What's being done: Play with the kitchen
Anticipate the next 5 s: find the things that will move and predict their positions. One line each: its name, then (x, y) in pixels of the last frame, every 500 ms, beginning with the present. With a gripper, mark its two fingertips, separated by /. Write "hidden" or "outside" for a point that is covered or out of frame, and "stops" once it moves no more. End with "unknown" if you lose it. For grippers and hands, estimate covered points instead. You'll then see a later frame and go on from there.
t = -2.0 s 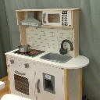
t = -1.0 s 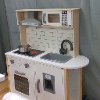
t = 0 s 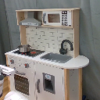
gripper: (8, 66)/(15, 68) (12, 61)/(19, 63) (16, 56)/(22, 58) (19, 51)/(26, 53) (22, 45)/(29, 47) (23, 41)/(30, 43) (25, 38)/(32, 39) (28, 35)/(36, 36) (31, 32)/(39, 33) (35, 30)/(43, 30) (39, 28)/(47, 29)

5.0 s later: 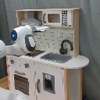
gripper: (39, 28)/(47, 29) (41, 26)/(49, 26) (44, 24)/(53, 25) (44, 24)/(53, 24) (43, 23)/(51, 24) (41, 24)/(49, 24) (39, 24)/(48, 25) (40, 24)/(48, 25) (40, 23)/(48, 23) (42, 22)/(50, 23) (43, 22)/(50, 22)

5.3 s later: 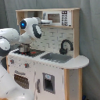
white toy microwave door: (57, 18) (57, 18) (56, 18) (56, 18) (55, 19) (55, 19) stops
gripper: (43, 22)/(50, 22) (46, 22)/(46, 22) (44, 22)/(44, 22) (43, 22)/(43, 22) (43, 22)/(43, 22) (42, 23)/(42, 23) (41, 23)/(41, 23) (38, 22)/(43, 23) (35, 21)/(43, 22) (33, 14)/(42, 14) (29, 9)/(39, 10)

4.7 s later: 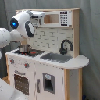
gripper: (32, 11)/(42, 12) (28, 8)/(37, 10) (25, 7)/(35, 9) (24, 8)/(33, 11) (23, 9)/(32, 13) (23, 10)/(31, 15) (22, 11)/(30, 17) (22, 13)/(30, 19) (22, 14)/(30, 20) (22, 15)/(30, 22) (23, 15)/(30, 23)

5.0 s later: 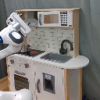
gripper: (23, 15)/(30, 23) (24, 15)/(30, 23) (26, 15)/(31, 23) (27, 15)/(32, 23) (29, 14)/(33, 23) (32, 14)/(36, 23) (34, 14)/(37, 23) (36, 18)/(36, 18) (40, 20)/(40, 20) (46, 19)/(46, 19) (49, 21)/(49, 21)

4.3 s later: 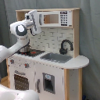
gripper: (45, 20)/(45, 20) (48, 20)/(48, 20) (49, 22)/(49, 22) (42, 18)/(42, 23) (40, 15)/(42, 25) (33, 16)/(35, 25) (26, 17)/(29, 26) (22, 18)/(26, 27) (20, 20)/(24, 28) (18, 22)/(23, 30) (16, 26)/(22, 32)

